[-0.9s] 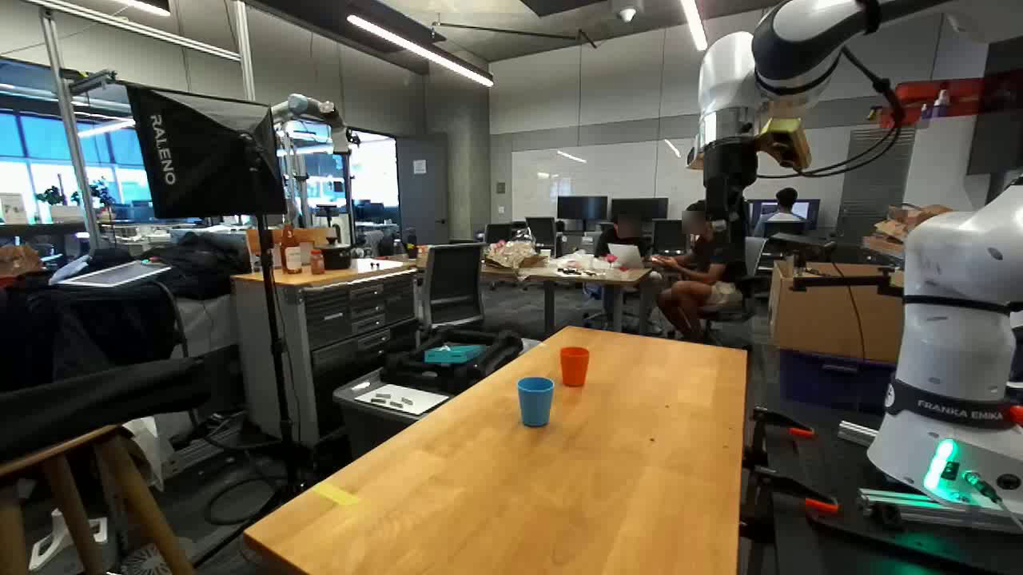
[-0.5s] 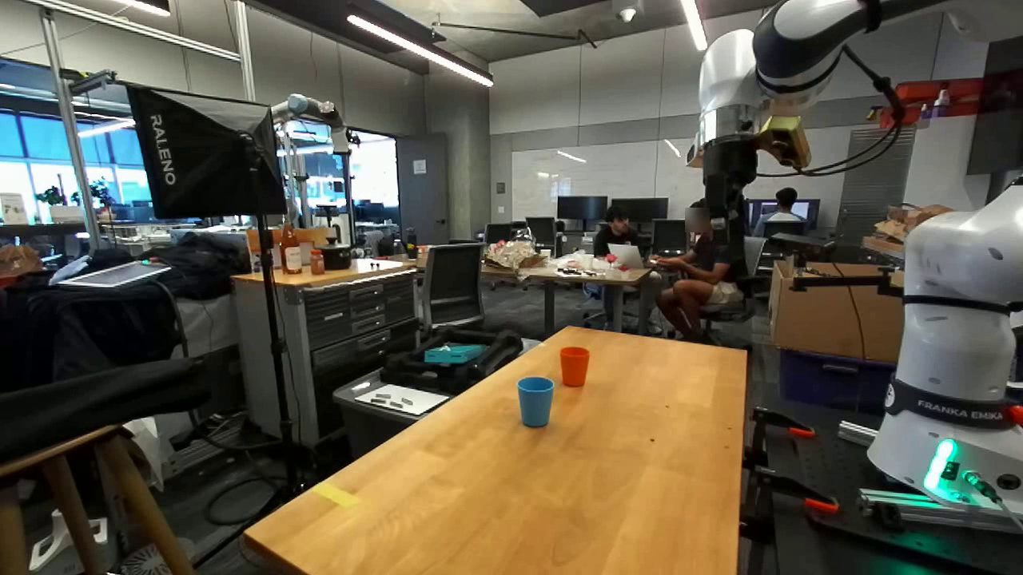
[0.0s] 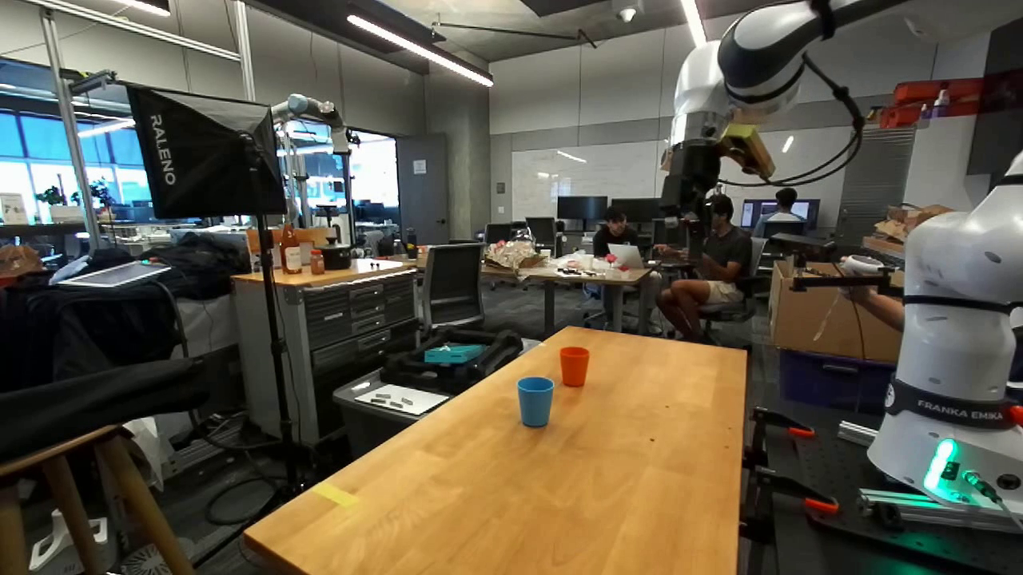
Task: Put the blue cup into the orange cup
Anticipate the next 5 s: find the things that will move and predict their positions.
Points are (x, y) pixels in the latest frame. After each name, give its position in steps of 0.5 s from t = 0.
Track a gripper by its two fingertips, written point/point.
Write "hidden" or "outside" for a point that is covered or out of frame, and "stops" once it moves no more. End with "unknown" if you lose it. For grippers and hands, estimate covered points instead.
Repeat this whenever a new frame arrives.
blue cup: (535, 401) (535, 401) (535, 401) (535, 401) (535, 401) (532, 401) (529, 401) (521, 388) (497, 339) (529, 309) (569, 308)
gripper: (694, 260)/(673, 247) (615, 284)/(586, 273) (561, 306)/(537, 309) (534, 335)/(512, 344) (537, 370)/(515, 382) (532, 392)/(513, 403) (519, 396)/(513, 399) (514, 382)/(512, 383) (488, 330)/(487, 331) (517, 293)/(516, 294) (561, 301)/(560, 302)

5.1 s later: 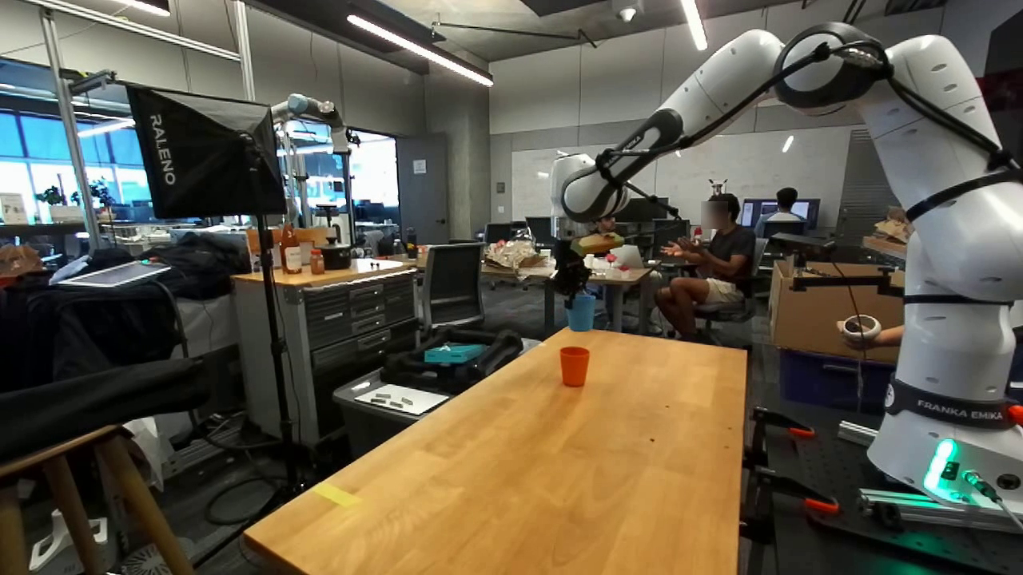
blue cup: (580, 311) (594, 325) (585, 329) (579, 328) (573, 326) (569, 324) (573, 346) (574, 358) stops
gripper: (571, 307)/(569, 308) (585, 319)/(584, 320) (576, 324)/(574, 325) (574, 327)/(572, 327) (570, 328)/(569, 328) (560, 317)/(558, 318) (566, 322)/(564, 323) (572, 320)/(555, 323) (597, 299)/(569, 305) (617, 251)/(596, 256) (588, 241)/(571, 247)

